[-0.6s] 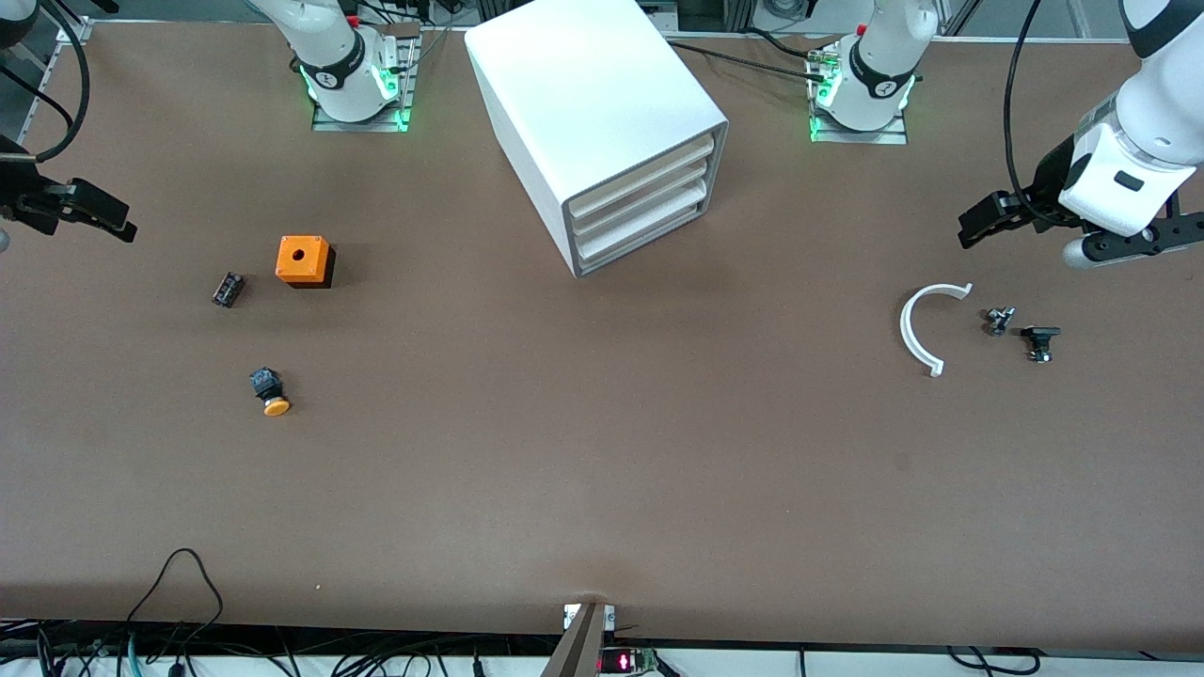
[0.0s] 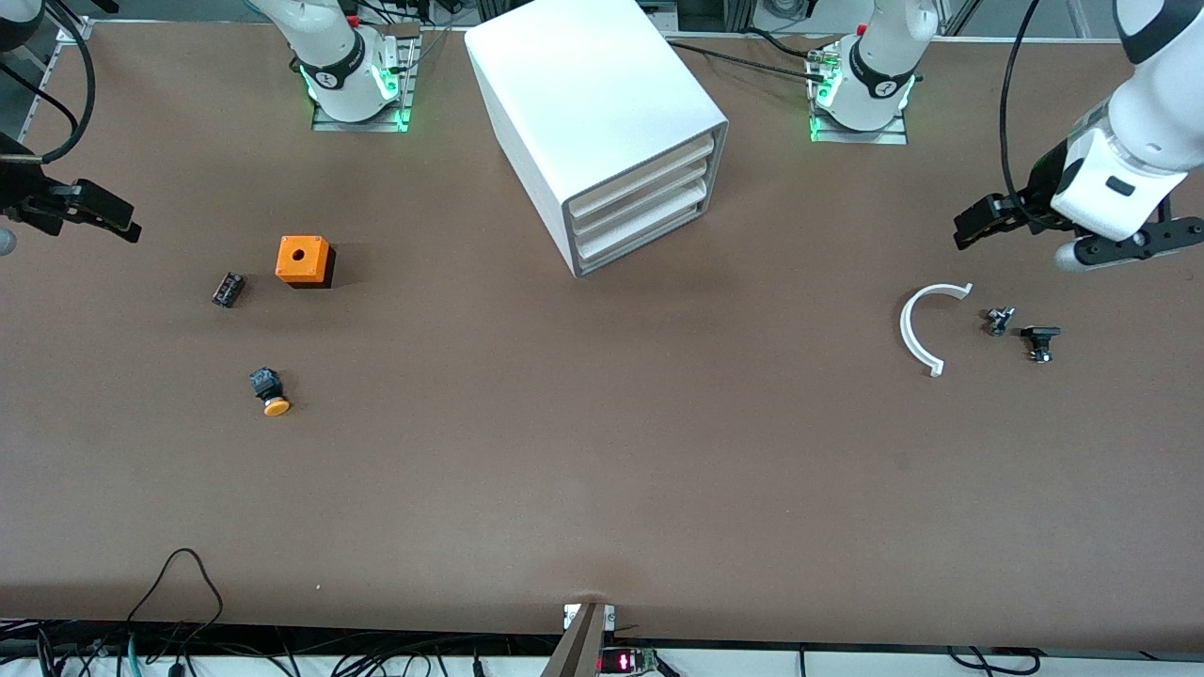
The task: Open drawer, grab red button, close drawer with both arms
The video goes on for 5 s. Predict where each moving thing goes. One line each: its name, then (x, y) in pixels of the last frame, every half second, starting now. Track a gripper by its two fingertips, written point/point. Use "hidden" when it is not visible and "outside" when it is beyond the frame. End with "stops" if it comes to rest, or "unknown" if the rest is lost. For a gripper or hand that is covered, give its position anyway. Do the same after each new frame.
white drawer: (636, 167) (636, 167) (636, 167) (636, 167) (636, 167) (646, 190) (656, 213) stops
robot's left gripper: (959, 243)/(1027, 229) (924, 263)/(990, 255) (767, 258)/(815, 258) (674, 212)/(711, 225) (651, 178)/(681, 194) (680, 205)/(690, 210) (712, 255)/(728, 263) (848, 316)/(892, 337) (997, 232)/(1070, 247) stops
robot's right gripper: (62, 230)/(135, 237) (106, 248)/(177, 250) (160, 278)/(228, 275) (216, 300)/(283, 291) (255, 314)/(323, 304) (285, 312)/(352, 300) (364, 318)/(431, 295) (523, 326)/(571, 280) (630, 306)/(637, 251) (645, 298)/(645, 245) (643, 289)/(637, 237)

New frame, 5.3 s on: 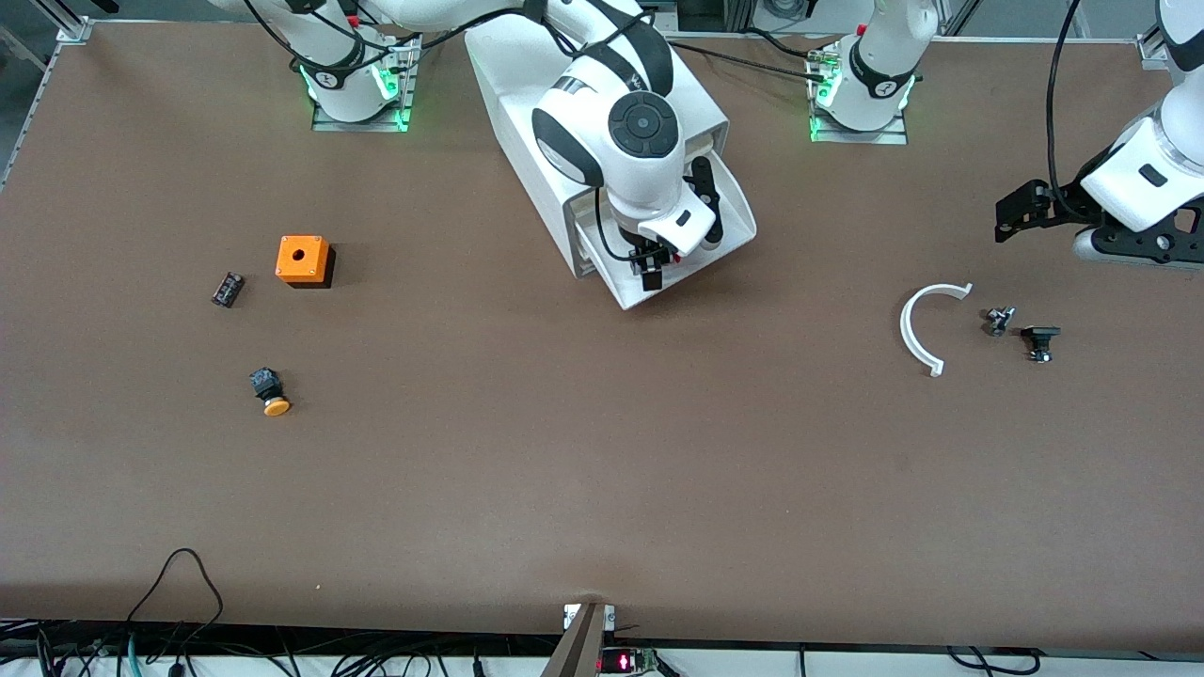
white drawer: (660, 222) (660, 222) (660, 222) (660, 222) (660, 222) (660, 222) (657, 215) (640, 184) (636, 167) stops
red push button: (655, 256) (655, 256) (655, 256) (655, 256) (648, 262) (591, 308) (516, 353) (389, 385) (361, 388) (347, 380) (340, 378)
robot's left gripper: (999, 236)/(1074, 243) (1000, 236)/(1074, 243) (998, 237)/(1072, 245) (974, 252)/(1043, 260) (909, 306)/(969, 309) (800, 323)/(852, 318) (705, 286)/(752, 274) (648, 233)/(695, 221) (641, 217)/(687, 205) (652, 238)/(696, 221) (814, 331)/(859, 313)
robot's right gripper: (648, 281)/(641, 230) (650, 275)/(641, 224) (644, 279)/(636, 229) (640, 274)/(635, 243) (647, 265)/(644, 246) (611, 291)/(615, 271) (482, 350)/(500, 334) (353, 372)/(374, 364) (348, 374)/(367, 368) (330, 368)/(348, 363) (311, 367)/(346, 360)

